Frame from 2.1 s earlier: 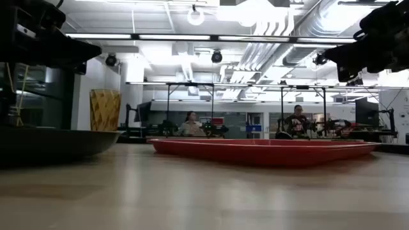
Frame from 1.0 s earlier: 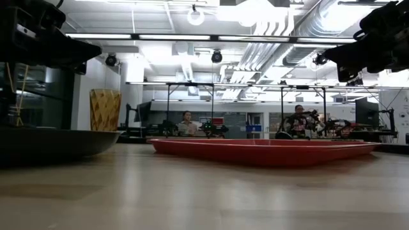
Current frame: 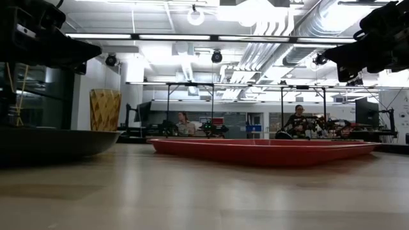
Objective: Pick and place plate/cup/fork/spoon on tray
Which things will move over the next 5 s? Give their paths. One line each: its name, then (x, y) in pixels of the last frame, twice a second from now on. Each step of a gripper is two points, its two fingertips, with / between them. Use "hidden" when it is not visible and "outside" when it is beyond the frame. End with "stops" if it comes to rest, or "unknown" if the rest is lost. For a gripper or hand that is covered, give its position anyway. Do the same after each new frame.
amber faceted cup: (105, 117) (105, 117) (105, 117) (105, 117) (105, 117) (105, 117) (110, 113) (132, 93) (153, 73) (174, 84) (184, 96)
robot's left gripper: (102, 43)/(102, 43) (102, 43)/(102, 43) (102, 43)/(102, 43) outside (128, 17)/(133, 13) (120, 61)/(132, 58) (112, 84)/(124, 84) (108, 102)/(117, 102) (158, 58)/(158, 58) (189, 53)/(189, 53) (185, 77)/(185, 77)

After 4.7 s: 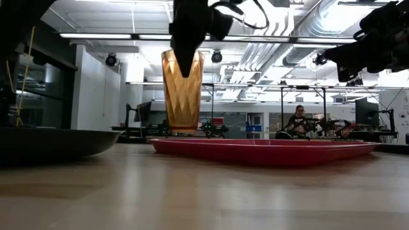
amber faceted cup: (183, 92) (185, 98) (187, 104) (189, 108) (189, 108) (189, 108) (187, 108) (186, 107) (185, 107) (188, 108) (189, 109)
dark round plate: (35, 145) (35, 145) (35, 145) (35, 145) (35, 145) (35, 145) (35, 145) (35, 145) (34, 145) (20, 136) (49, 33)
robot's left gripper: (182, 68)/(182, 68) (187, 79)/(187, 79) (188, 79)/(188, 79) (191, 66)/(193, 62) (188, 6)/outside (151, 11)/outside (103, 70)/(97, 63) (91, 117)/(77, 113) (83, 133)/(71, 131) (65, 115)/(64, 114) (97, 47)/(97, 47)

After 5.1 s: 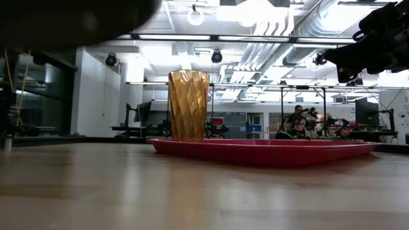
dark round plate: (58, 8) (163, 5) (268, 3) (261, 58) (263, 56) (264, 54) (272, 65) (284, 83) (286, 107) (282, 126) (281, 135)
robot's left gripper: (105, 25)/(105, 25) outside (226, 13)/(227, 13) (219, 53)/(219, 53) (218, 51)/(218, 51) (220, 50)/(220, 50) (221, 49)/(221, 49) (218, 39)/(226, 32) outside outside outside
robot's right gripper: (324, 56)/(324, 56) (324, 56)/(324, 56) (318, 50)/(318, 50) (324, 15)/(324, 15) (321, 30)/(321, 31) (296, 39)/(307, 47) (292, 50)/(299, 55) (316, 54)/(317, 54) (311, 99)/(311, 99) (309, 124)/(310, 125) (306, 123)/(315, 127)

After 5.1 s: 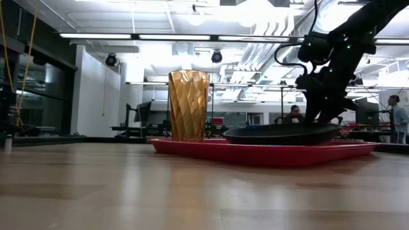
robot's right gripper: (306, 122)/(315, 126) (296, 100)/(306, 109) (378, 25)/(395, 47) outside outside outside (334, 63)/(334, 64) (240, 110)/(240, 110) (261, 136)/(261, 136) (258, 135)/(259, 135) (255, 141)/(256, 141)

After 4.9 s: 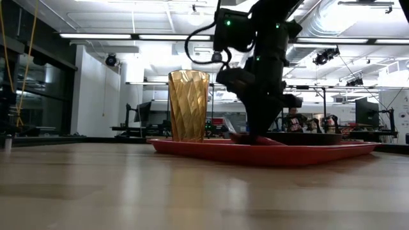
red-handled fork: (256, 138) (250, 147) (246, 148) stops
metal spoon: hidden hidden hidden hidden hidden hidden hidden (280, 87) (234, 134) (225, 144) hidden
robot's right gripper: (254, 137)/(255, 137) (248, 146)/(253, 147) (260, 112)/(272, 119) outside outside outside outside (233, 93)/(233, 93) (227, 143)/(227, 143) (225, 143)/(229, 143) (234, 120)/(242, 122)

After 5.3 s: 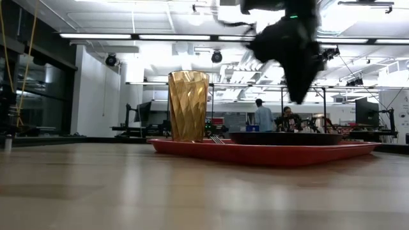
robot's left gripper: outside outside outside outside outside outside outside outside outside outside (125, 9)/outside
robot's right gripper: (292, 100)/(297, 103) (303, 67)/(304, 67) (301, 38)/(301, 38) (282, 15)/(282, 15) outside/(273, 0) outside outside outside stops

